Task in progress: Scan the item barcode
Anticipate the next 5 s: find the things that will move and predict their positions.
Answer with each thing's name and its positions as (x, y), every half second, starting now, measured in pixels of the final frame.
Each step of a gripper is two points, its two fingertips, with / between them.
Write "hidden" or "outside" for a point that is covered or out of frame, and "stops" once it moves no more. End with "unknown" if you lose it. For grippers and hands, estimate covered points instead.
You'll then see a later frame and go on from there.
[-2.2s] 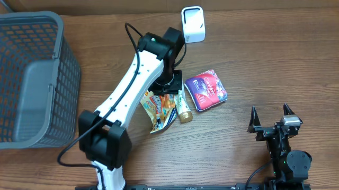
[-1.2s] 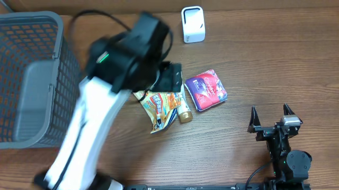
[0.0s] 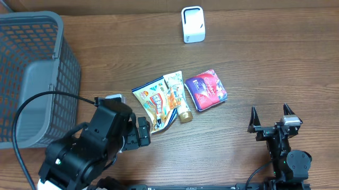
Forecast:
robot's left gripper: (115, 132)/(146, 126) (119, 129)/(150, 123) (126, 120)/(156, 114) (140, 96)/(167, 102) (131, 109)/(156, 118) (132, 110)/(156, 122) (128, 97)/(154, 112) (128, 98)/(154, 111) (135, 103)/(158, 116) (127, 102)/(154, 118) (125, 94)/(152, 103)
robot's right gripper: (253, 107)/(283, 105) (253, 107)/(283, 105) (253, 107)/(283, 105) (253, 107)/(283, 105) (253, 107)/(283, 105) (253, 107)/(283, 105) (253, 107)/(283, 105) (253, 107)/(283, 105) (253, 107)/(283, 105) (253, 107)/(283, 105) (230, 127)/(254, 105)

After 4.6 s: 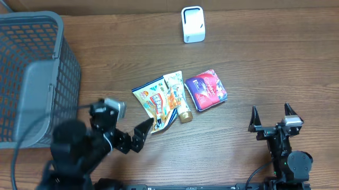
pink and purple Carefree pack: (206, 90) (206, 90) (206, 90) (206, 90) (206, 90) (206, 90) (206, 90) (206, 90) (205, 90) (201, 87) (197, 85)
robot's left gripper: (122, 104)/(150, 118) (127, 94)/(153, 102) (130, 94)/(156, 99) (122, 93)/(150, 96) (96, 82)/(129, 81) (99, 82)/(131, 80) stops
robot's right gripper: (254, 106)/(284, 104) (230, 136)/(255, 110) (238, 118)/(261, 89) (234, 83)/(238, 67) (205, 86)/(231, 79) (190, 91)/(209, 84) (188, 96)/(203, 88) (192, 97)/(202, 91) (198, 95)/(202, 93) (199, 91)/(199, 91) (201, 72)/(201, 72)

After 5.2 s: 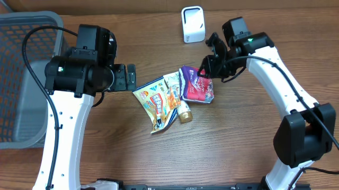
pink and purple Carefree pack: (197, 85) (196, 85) (197, 84) (192, 78) (194, 78) (206, 80) (220, 81) (224, 82) (221, 84) stops
robot's right gripper: (198, 76)/(206, 75) (175, 91)/(193, 83) (192, 88)/(193, 87) (188, 82)/(189, 81) (191, 71)/(191, 71) (207, 81)/(208, 82) (224, 75)/(247, 81) (232, 77)/(257, 81) (222, 78)/(245, 83) (230, 79)/(254, 87) (226, 84)/(240, 93)

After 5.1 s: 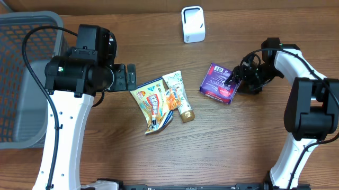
pink and purple Carefree pack: (220, 84) (225, 80) (244, 82) (239, 93) (221, 106) (197, 110) (190, 107) (187, 105) stops
robot's right gripper: (226, 84)/(238, 92) (236, 83)/(237, 83) (254, 82)/(255, 82) (247, 88)/(248, 88) (221, 102)/(227, 101) (197, 107)/(204, 106) (170, 103)/(178, 102) (190, 86)/(213, 85) (200, 95)/(206, 95) (184, 101)/(191, 100) (210, 94)/(223, 95)

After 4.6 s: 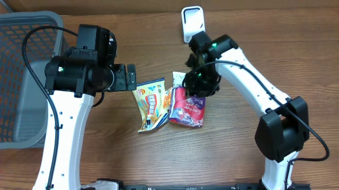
pink and purple Carefree pack: (187, 107) (187, 107) (186, 107) (187, 106) (198, 101) (221, 84) (221, 84) (222, 84) (222, 83) (210, 62) (198, 40)
robot's right gripper: (187, 98)/(197, 97) (209, 98)/(222, 99) (200, 104)/(210, 109) (193, 107)/(198, 110) (215, 99)/(216, 99) (230, 83)/(236, 85) (227, 88)/(243, 93) (228, 90)/(244, 98) (226, 89)/(235, 95) (230, 84)/(230, 84) (221, 29)/(222, 29)

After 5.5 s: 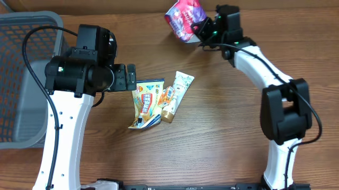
pink and purple Carefree pack: (185, 19) (191, 14) (195, 16) (217, 11) hidden hidden hidden hidden hidden hidden hidden
robot's right gripper: (193, 27)/(193, 27) (199, 23)/(199, 23) (200, 25)/(200, 25) (224, 15)/(224, 15) outside outside outside (314, 40)/(317, 62) (207, 67)/(222, 73) (178, 90)/(192, 94) (173, 98)/(188, 102)

